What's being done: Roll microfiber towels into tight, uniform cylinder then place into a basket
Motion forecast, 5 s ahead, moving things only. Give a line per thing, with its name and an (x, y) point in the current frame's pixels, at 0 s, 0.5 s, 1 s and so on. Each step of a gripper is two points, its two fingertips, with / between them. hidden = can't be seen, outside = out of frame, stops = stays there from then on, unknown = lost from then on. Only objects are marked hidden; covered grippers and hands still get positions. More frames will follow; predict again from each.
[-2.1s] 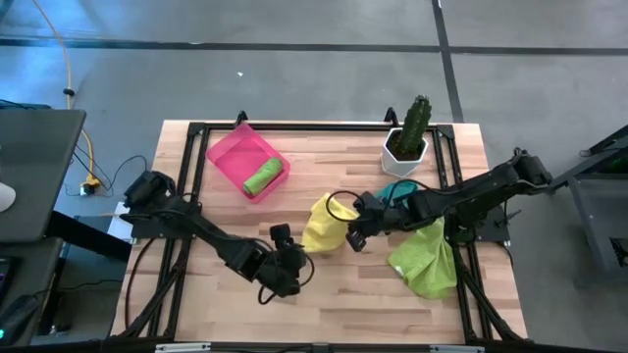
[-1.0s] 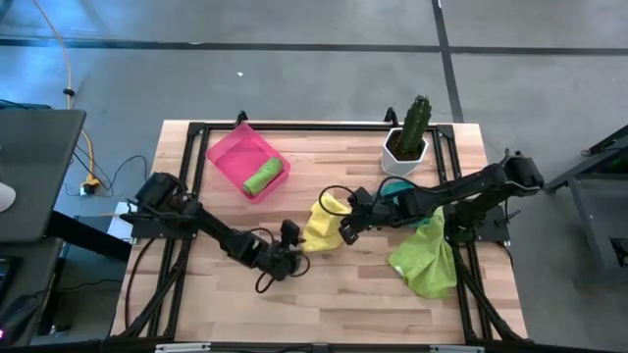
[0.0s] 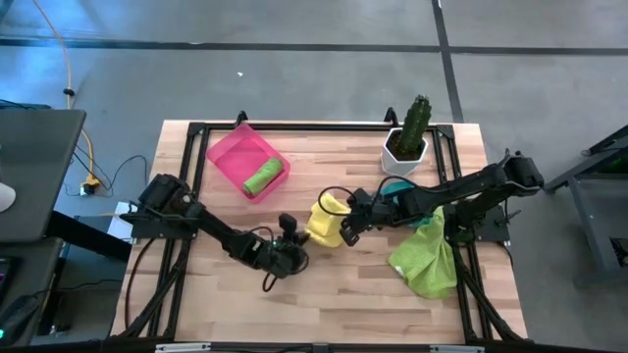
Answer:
yellow microfiber towel: (328, 222) (323, 244) stops
robot's left gripper: (311, 235)/(311, 235) (308, 255)/(308, 255) (289, 254)/(289, 254) (290, 254)/(292, 259) (302, 256)/(303, 265) (304, 252)/(304, 260) (302, 251)/(302, 252) (298, 253)/(299, 254) (294, 248)/(295, 257) (294, 242)/(295, 248) (301, 245)/(301, 246)
robot's right gripper: (345, 220)/(345, 220) (346, 226)/(346, 226) (348, 225)/(348, 225) (346, 231)/(347, 226) (356, 233)/(356, 225) (357, 241)/(357, 233) (356, 241)/(356, 233) (356, 241)/(356, 233) (356, 241)/(356, 233) (356, 241)/(356, 233) (344, 238)/(344, 230)

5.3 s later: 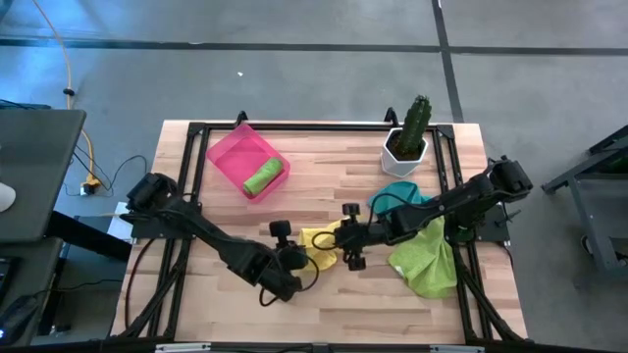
yellow microfiber towel: (321, 245) (321, 245) (323, 245) (324, 245) (324, 245) (324, 245) (325, 242) (324, 220) (323, 213) (322, 204) (325, 181)
robot's left gripper: (307, 246)/(307, 246) (308, 250)/(308, 250) (299, 245)/(300, 245) (299, 245)/(299, 245) (298, 245)/(298, 245) (298, 246)/(298, 246) (298, 234)/(298, 234) (295, 205)/(295, 205) (287, 208)/(287, 208) (281, 185)/(281, 185) (280, 188)/(280, 188)
robot's right gripper: (333, 243)/(332, 234) (334, 243)/(334, 235) (350, 242)/(350, 233) (358, 240)/(358, 230) (358, 239)/(359, 226) (358, 229)/(359, 221) (361, 222)/(361, 222) (364, 196)/(364, 196) (360, 201)/(360, 201) (370, 178)/(370, 178) (370, 174)/(370, 174)

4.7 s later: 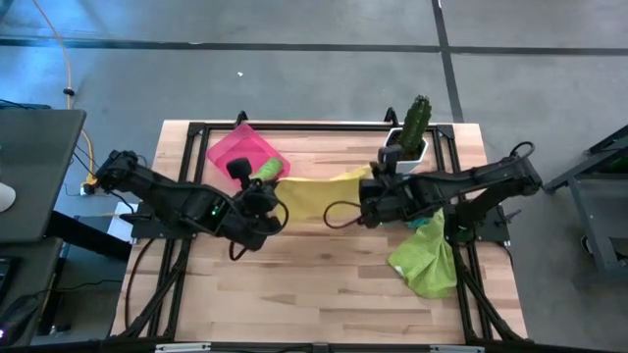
yellow microfiber towel: (322, 196) (320, 205) (313, 242) (314, 247) (314, 250) stops
robot's left gripper: (279, 178)/(279, 178) (282, 225)/(282, 225) (295, 298)/(295, 298) (294, 287)/(294, 287) (279, 268)/(279, 268) stops
robot's right gripper: (371, 163)/(371, 163) (365, 210)/(365, 210) (362, 277)/(362, 277) (365, 266)/(365, 266) (362, 266)/(361, 264) (361, 267)/(359, 262) (355, 258)/(355, 249) (354, 260)/(356, 253) (353, 257)/(355, 251) (350, 266)/(352, 260) (352, 275)/(353, 269)

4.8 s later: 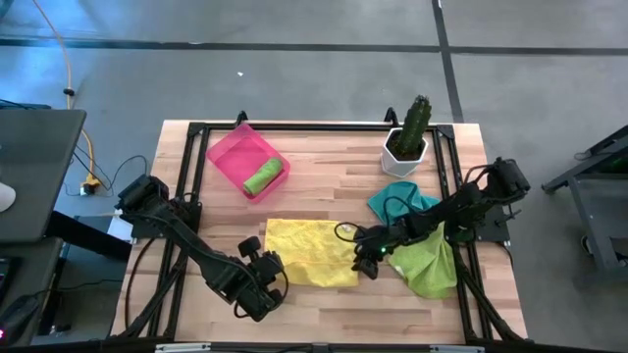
yellow microfiber towel: (311, 253) (311, 253) (311, 253) (313, 249) (315, 243) (315, 239) (315, 238) (315, 238) stops
robot's left gripper: (278, 266)/(278, 266) (278, 266)/(278, 266) (278, 266)/(278, 266) (281, 259)/(281, 259) (280, 235)/(280, 235) (278, 225)/(278, 225) (278, 226)/(278, 226) (277, 226)/(277, 226) (276, 223)/(279, 227) (276, 231)/(281, 238) (284, 246)/(288, 253)
robot's right gripper: (352, 270)/(353, 264) (351, 273)/(353, 267) (352, 266)/(352, 266) (351, 256)/(351, 256) (355, 228)/(355, 228) (355, 216)/(355, 216) (350, 218)/(352, 213) (346, 228)/(349, 221) stops

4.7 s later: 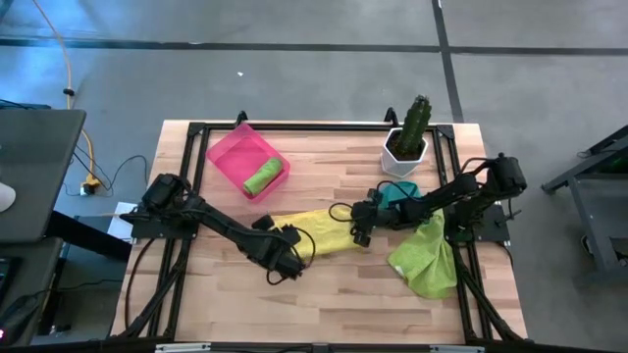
yellow microfiber towel: (317, 232) (321, 237) (324, 241) (328, 245) (326, 250) (326, 238) (327, 229) stops
robot's left gripper: (282, 238)/(287, 245) (286, 248)/(290, 255) (322, 289)/(324, 297) (319, 280)/(320, 288) (305, 280)/(304, 288) (322, 279)/(323, 287) (319, 277)/(318, 285) (304, 265)/(300, 272) (304, 256)/(299, 265) (312, 260)/(308, 270) (313, 264)/(309, 275)
robot's right gripper: (349, 220)/(352, 212) (350, 247)/(353, 240) (353, 222)/(356, 215) (345, 239)/(347, 231) (346, 256)/(347, 247) (343, 225)/(346, 217) (344, 229)/(345, 220) (355, 264)/(352, 255) (355, 270)/(351, 259) (348, 271)/(343, 260) (353, 277)/(348, 266)

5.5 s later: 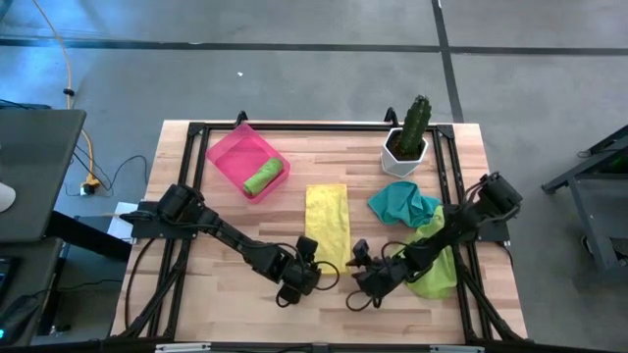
robot's left gripper: (315, 266)/(311, 277) (314, 267)/(311, 276) (311, 275)/(311, 275) (311, 276)/(311, 277) (311, 276)/(311, 277) (308, 265)/(308, 266) (305, 260)/(305, 260) stops
robot's right gripper: (351, 275)/(346, 265) (349, 275)/(347, 268) (350, 273)/(350, 273) (350, 272)/(350, 272) (345, 268)/(345, 268) (343, 256)/(343, 256) (344, 248)/(344, 248) (339, 255)/(340, 248) (335, 266)/(334, 257) (337, 272)/(335, 261) (336, 272)/(334, 261)

